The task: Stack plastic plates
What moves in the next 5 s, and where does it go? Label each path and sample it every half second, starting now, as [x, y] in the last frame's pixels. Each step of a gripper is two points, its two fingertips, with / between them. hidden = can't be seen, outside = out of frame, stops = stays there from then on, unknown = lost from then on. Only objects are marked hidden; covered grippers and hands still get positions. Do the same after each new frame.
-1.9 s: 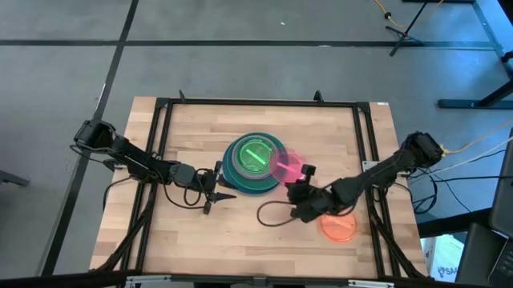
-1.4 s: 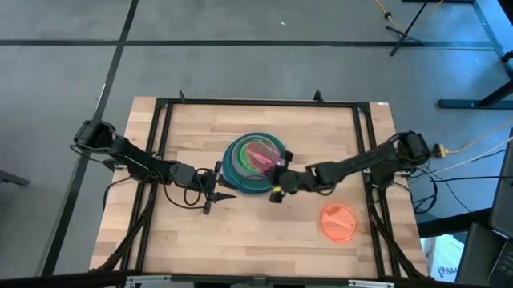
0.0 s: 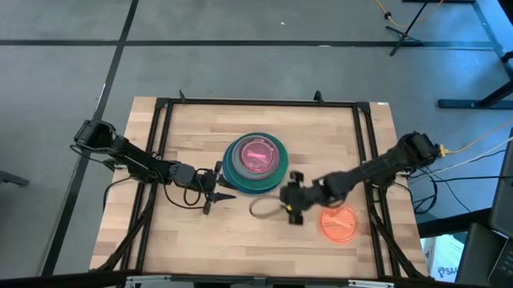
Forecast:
translucent orange plate: [337, 222] [337, 222] [337, 222] [337, 223] [334, 223] [328, 215] [316, 197] [300, 179] [275, 164] [256, 153] [256, 154]
robot's right gripper: [281, 206]/[281, 195] [320, 230]/[323, 220] [319, 231]/[324, 223] [317, 233]/[322, 224] [314, 236]/[318, 227] [318, 233]/[321, 225] [317, 213]/[317, 213] [300, 193]/[300, 193] [268, 177]/[268, 177] [260, 169]/[260, 169] [263, 174]/[264, 166]

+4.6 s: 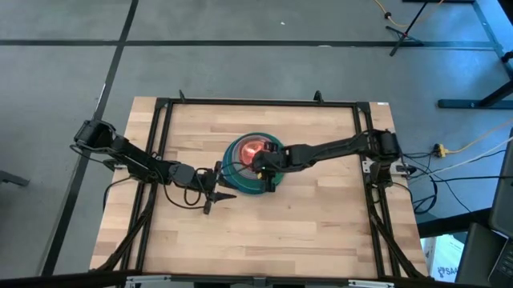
robot's left gripper: [238, 190]/[237, 196] [236, 185]/[235, 192] [222, 161]/[221, 168] [212, 163]/[212, 170] [206, 161]/[205, 168] [202, 159]/[201, 166] [203, 161]/[202, 168] [203, 163]/[202, 169] [203, 164]/[202, 170] [203, 162]/[202, 169] [202, 166]/[202, 167]
robot's right gripper: [260, 170]/[260, 169] [265, 176]/[265, 167] [283, 178]/[284, 169] [295, 169]/[297, 161] [296, 169]/[298, 161] [303, 169]/[304, 160] [308, 167]/[308, 159] [306, 168]/[306, 160] [314, 168]/[314, 160] [322, 167]/[322, 159] [322, 166]/[322, 166]

